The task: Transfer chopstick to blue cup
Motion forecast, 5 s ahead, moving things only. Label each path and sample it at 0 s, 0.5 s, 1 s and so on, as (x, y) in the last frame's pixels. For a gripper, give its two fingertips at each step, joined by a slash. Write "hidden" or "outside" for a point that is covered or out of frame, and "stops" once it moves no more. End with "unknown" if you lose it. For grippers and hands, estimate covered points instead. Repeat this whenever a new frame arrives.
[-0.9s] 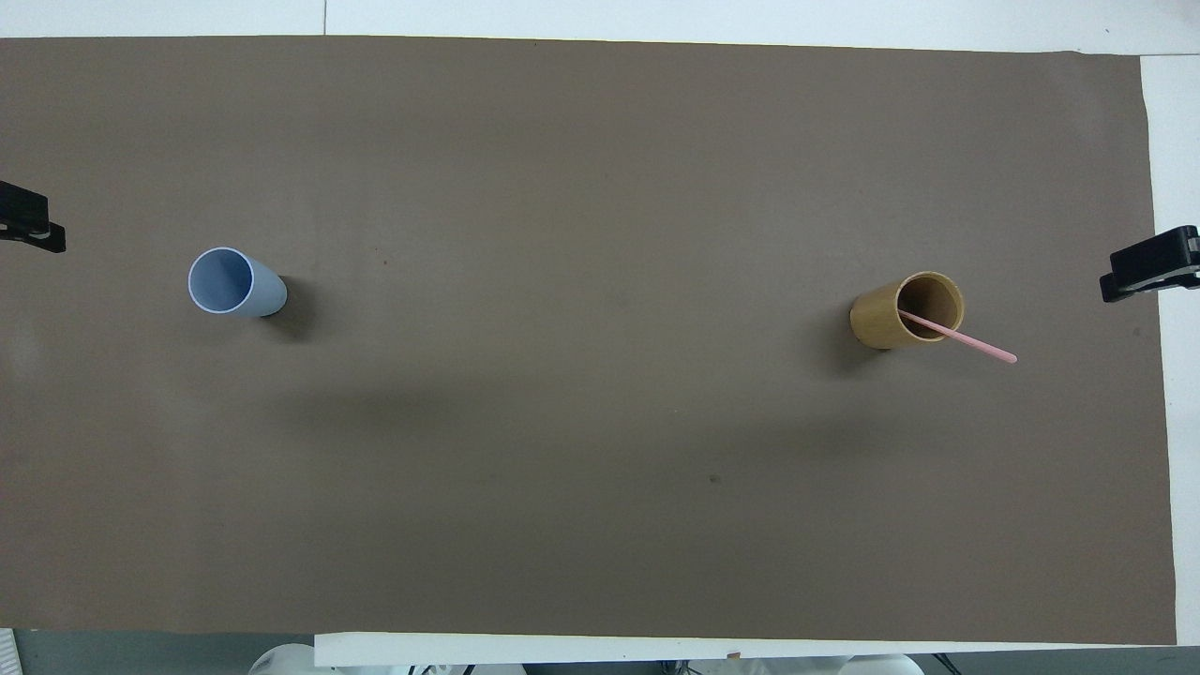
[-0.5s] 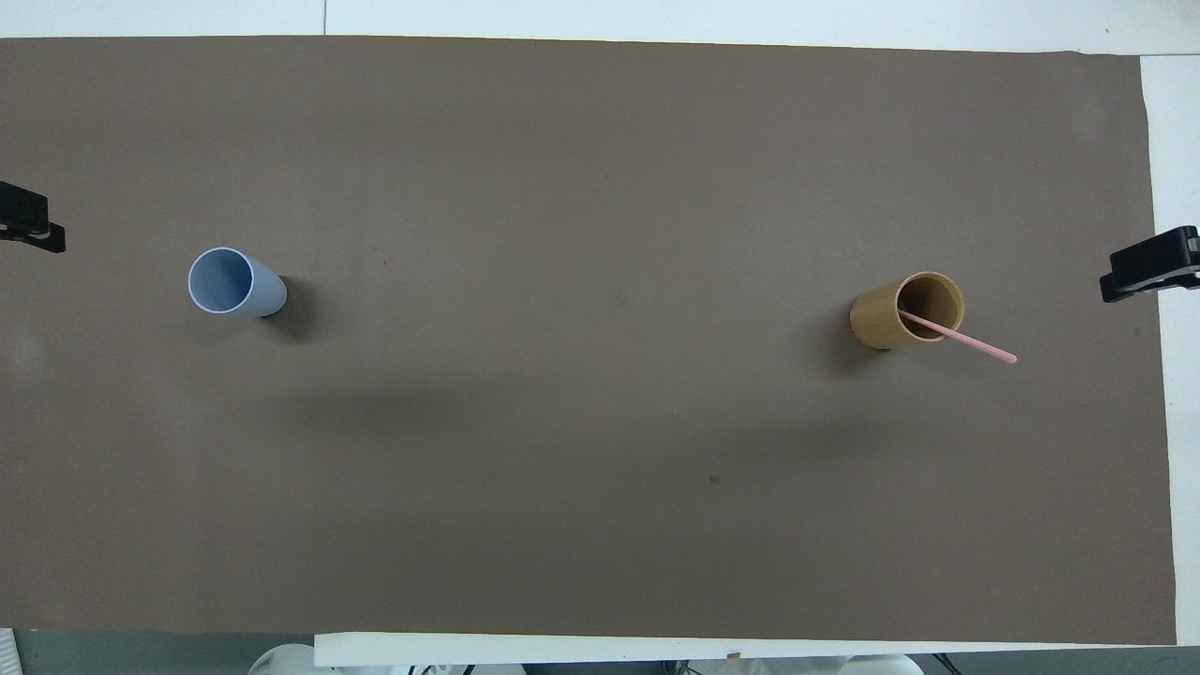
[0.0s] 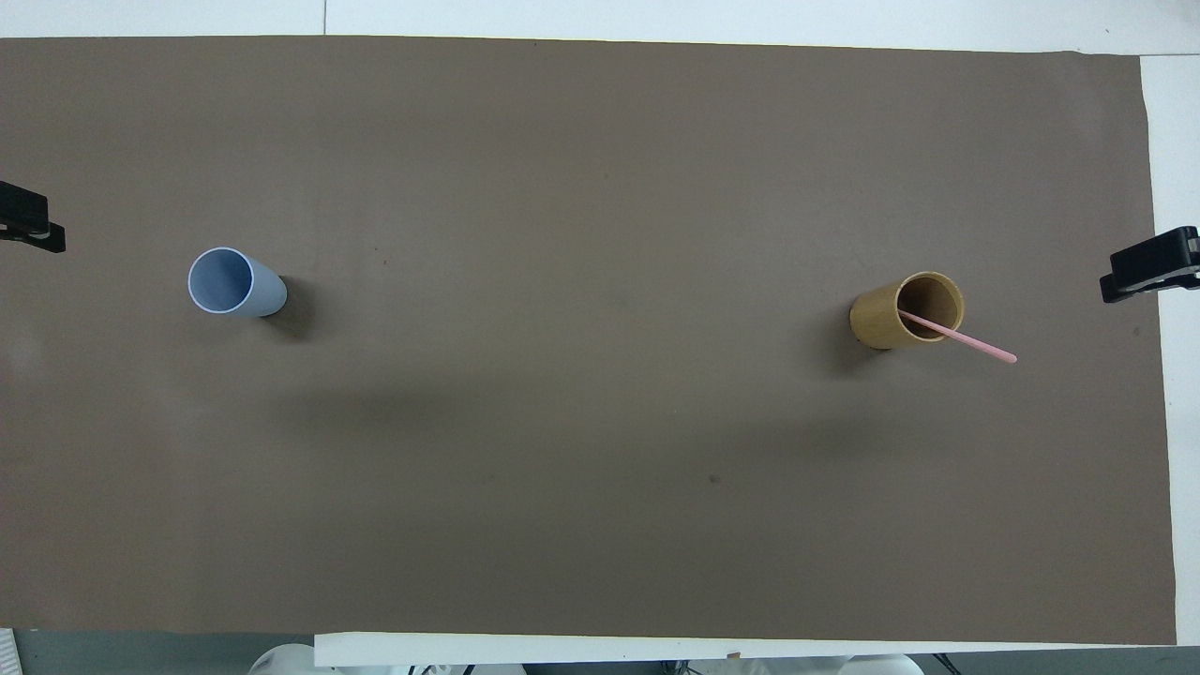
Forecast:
blue cup: (236, 283) (236, 283) (236, 283) (236, 283) (236, 283) (244, 285) (246, 285) hidden hidden (508, 352) (508, 352)
pink chopstick: (949, 332) (949, 332) (949, 332) (949, 332) (949, 332) (949, 332) (949, 332) (949, 332) (957, 322) (1010, 311) (971, 321)
robot's left gripper: (46, 238)/outside (46, 238)/outside (77, 199)/outside (232, 248)/(156, 266) (253, 257)/(184, 274) (269, 264)/(222, 277) (271, 273)/(259, 276) (478, 333)/(475, 334) (537, 328)/(517, 335) (517, 293)/(440, 327) (105, 241)/outside
robot's right gripper: outside/(1114, 290) outside/(1111, 293) outside/(1110, 294) outside/(1106, 298) (1134, 308)/(1049, 333) (1019, 332)/(955, 365) (992, 348)/(950, 372) (981, 354)/(960, 367) (986, 351)/(981, 354) (1094, 349)/(1089, 353) (888, 371)/(880, 372)

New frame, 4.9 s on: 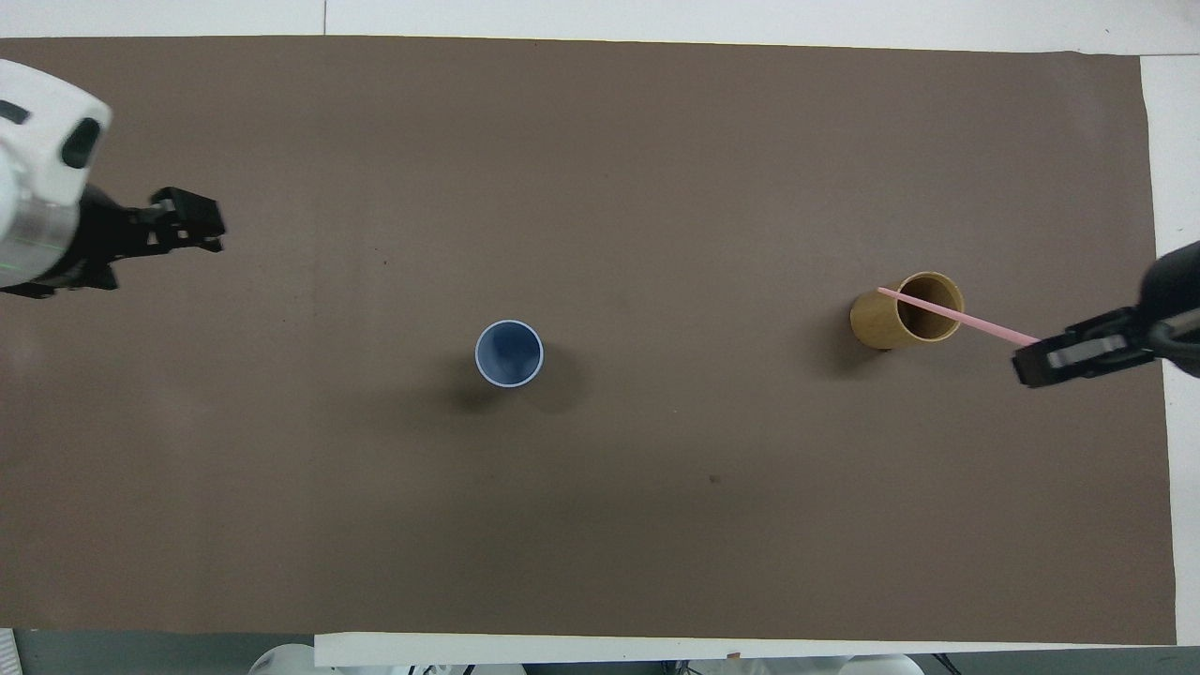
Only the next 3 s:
pink chopstick: (971, 321) hidden hidden hidden (493, 388) stops
robot's left gripper: (140, 239)/(37, 271) (84, 245)/outside stops
robot's right gripper: (952, 368)/(944, 370) (546, 418)/(539, 417) (504, 451)/(497, 450) (549, 424)/(503, 413) (777, 275)/(689, 259) (1142, 238)/(1028, 234) outside/(1137, 271)

